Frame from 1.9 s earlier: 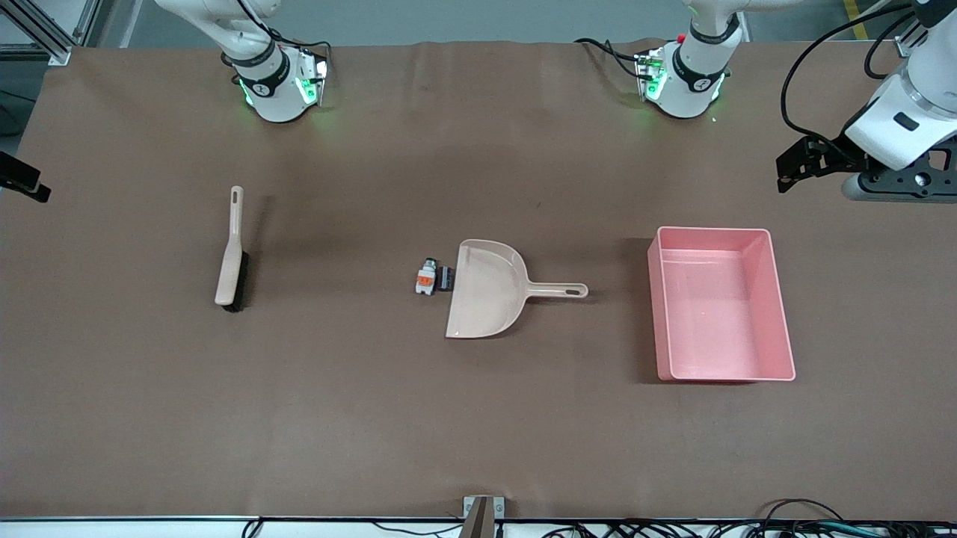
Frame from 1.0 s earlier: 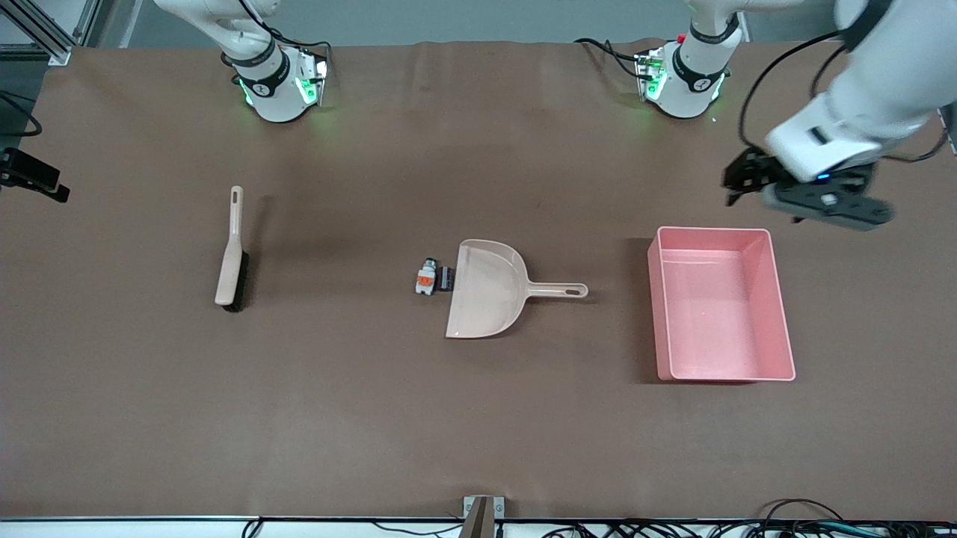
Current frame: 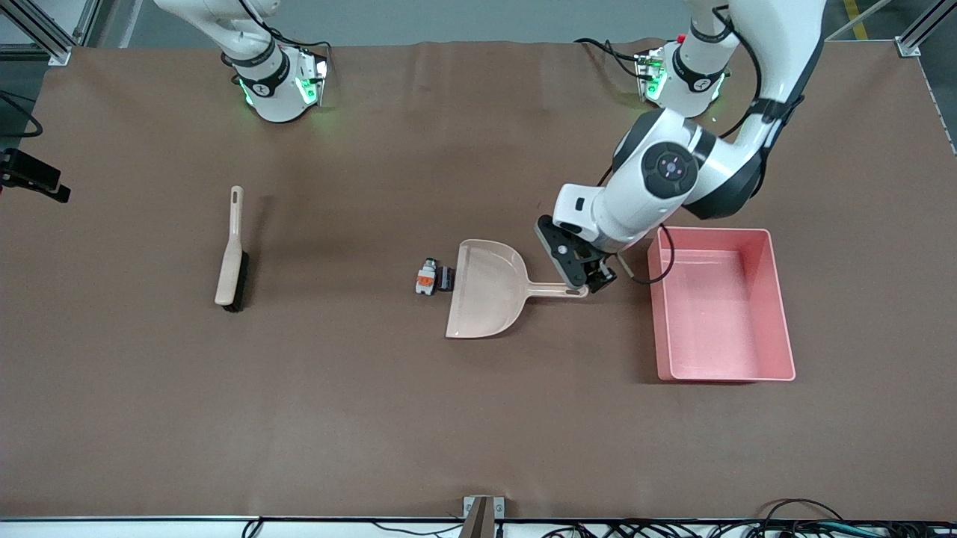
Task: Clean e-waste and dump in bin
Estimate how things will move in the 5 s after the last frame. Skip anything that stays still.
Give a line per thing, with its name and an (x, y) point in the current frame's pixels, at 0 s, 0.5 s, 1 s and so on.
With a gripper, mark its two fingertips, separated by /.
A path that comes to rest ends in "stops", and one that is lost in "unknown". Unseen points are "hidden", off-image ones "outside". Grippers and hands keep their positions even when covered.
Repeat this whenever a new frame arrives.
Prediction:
robot's left gripper: (557, 246)/(579, 282) (534, 256)/(541, 288) (532, 264)/(535, 294) (534, 266)/(535, 296) (535, 272)/(536, 302) (534, 273)/(533, 302) (534, 275)/(533, 301) (533, 277)/(532, 300) stops
robot's right gripper: (0, 193)/(65, 196) (0, 193)/(64, 196) (0, 193)/(64, 196) (0, 193)/(64, 196) outside/(64, 196) (5, 193)/(68, 197) (100, 219)/(149, 220) (186, 212)/(225, 213) (208, 217)/(240, 217) (218, 224)/(245, 224) (225, 226)/(243, 226)

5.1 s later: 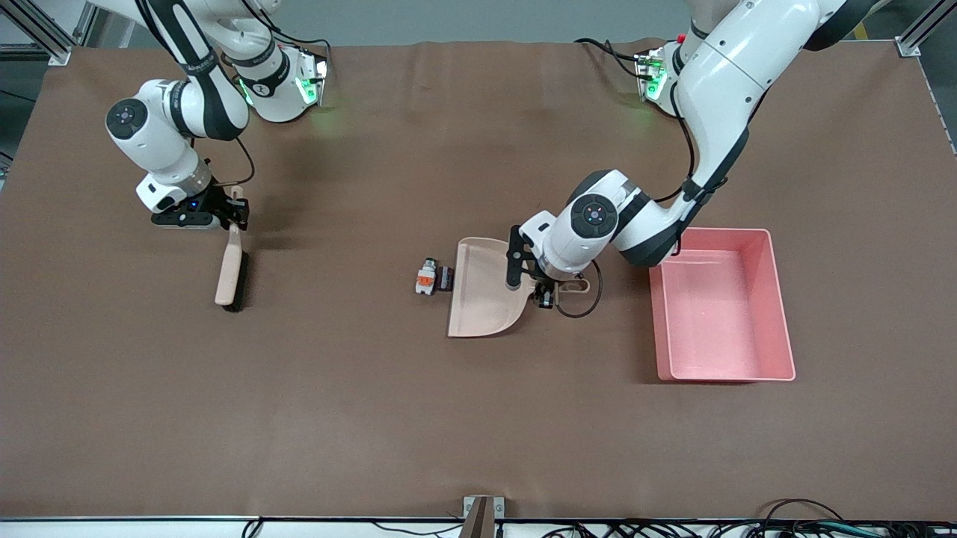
beige hand brush: (233, 256) (246, 256) (285, 259) (337, 246) (384, 229) (417, 242) (448, 245) (453, 240) (395, 241) (319, 243) (243, 245)
beige dustpan: (498, 285) (502, 286) (500, 286) (494, 283) (490, 279) (490, 278) (490, 278) (490, 278) (502, 289) (518, 304) (533, 318)
small grey, orange and green switch: (426, 276) (426, 276) (426, 276) (426, 276) (426, 276) (438, 276) (464, 276) (475, 279) (490, 288) (506, 299) (523, 310)
black capacitor: (446, 278) (446, 278) (446, 278) (446, 278) (444, 278) (455, 279) (481, 283) (495, 289) (512, 303) (531, 319) (550, 336)
robot's left gripper: (535, 283)/(534, 297) (540, 284)/(539, 298) (538, 282)/(538, 295) (530, 276)/(530, 289) (526, 271)/(525, 284) (526, 271)/(525, 284) (526, 272)/(526, 285) (527, 273)/(527, 286) (518, 281)/(517, 294) (523, 290)/(523, 304) (574, 314)/(575, 329)
robot's right gripper: (226, 227)/(243, 227) (230, 229)/(240, 229) (262, 233)/(272, 234) (341, 214)/(351, 215) (388, 196)/(398, 198) (414, 214)/(425, 215) (462, 212)/(473, 213) (463, 201)/(474, 203) (397, 225)/(409, 228) (303, 238)/(314, 240) (240, 215)/(251, 216)

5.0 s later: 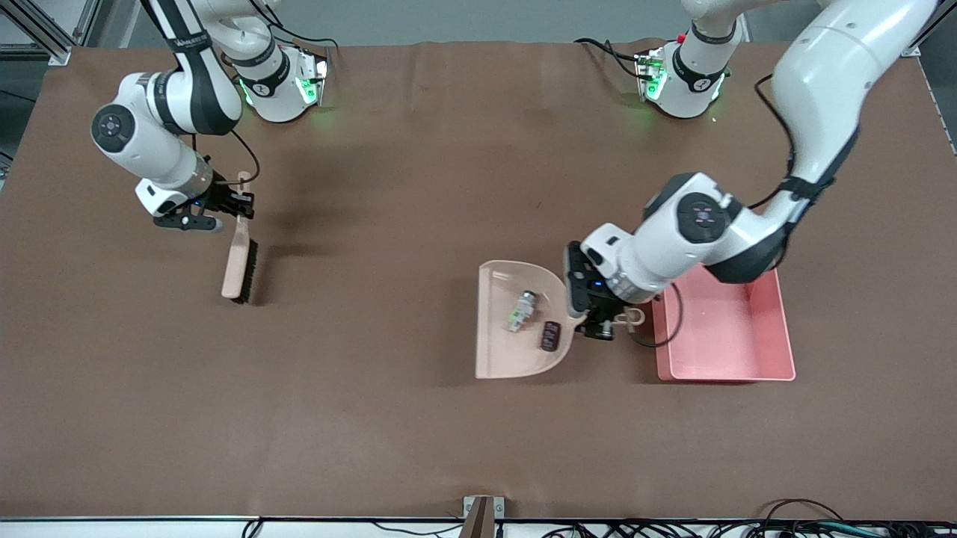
beige hand brush: (241, 245) (232, 243) (223, 241) stops
beige dustpan: (534, 318) (623, 325) (711, 331) (751, 322) (782, 310) (791, 305) (793, 303) (806, 304) (819, 305) (840, 316) (770, 335)
small grey, orange and green switch: (523, 311) (613, 314) (702, 318) (742, 309) (775, 298) (786, 294) (787, 294) (779, 299) (723, 319) (686, 329) (686, 329)
black capacitor: (550, 336) (640, 340) (729, 345) (768, 336) (798, 324) (799, 319) (784, 319) (724, 341) (688, 370) stops
robot's left gripper: (577, 315)/(578, 330) (687, 325)/(690, 341) (767, 321)/(772, 337) (802, 313)/(807, 330) (833, 303)/(836, 319) (853, 295)/(855, 311) (848, 302)/(849, 318) (860, 301)/(860, 317) (875, 298)/(876, 315) (905, 300)/(909, 319) (830, 313)/(838, 332)
robot's right gripper: (239, 215)/(250, 215) (218, 212)/(228, 212) (220, 213)/(230, 213) (207, 206)/(240, 209) (171, 209)/(208, 211) (22, 198)/(78, 202) outside/(42, 220) outside/(63, 198) (33, 196)/(98, 193) (28, 197)/(93, 194) (7, 192)/(72, 193)

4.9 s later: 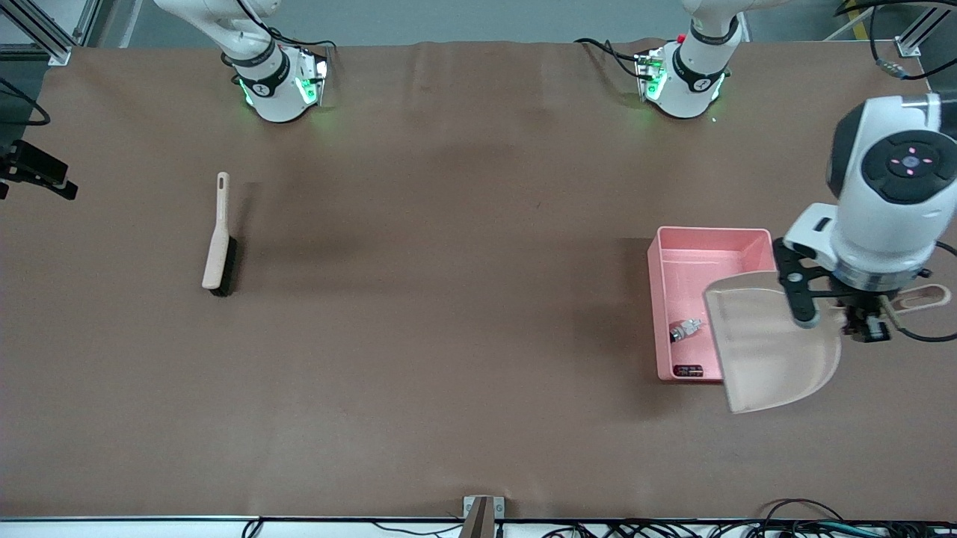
beige dustpan: (787, 336) (620, 320) (531, 304) (502, 292) stops
robot's left gripper: (843, 313)/(851, 332) (663, 296)/(668, 313) (565, 291)/(567, 305) (536, 279)/(538, 292) (533, 282)/(534, 295) (536, 283)/(537, 296) (533, 271)/(539, 305) (590, 275)/(624, 311) (707, 265)/(761, 290) (777, 225)/(838, 241) (780, 186)/(842, 192)
robot's right gripper: (7, 193)/(72, 193) (14, 188)/(79, 188) (30, 189)/(98, 187) (43, 196)/(112, 192) (3, 196)/(69, 199) outside/(57, 190) (8, 169)/(74, 171) stops

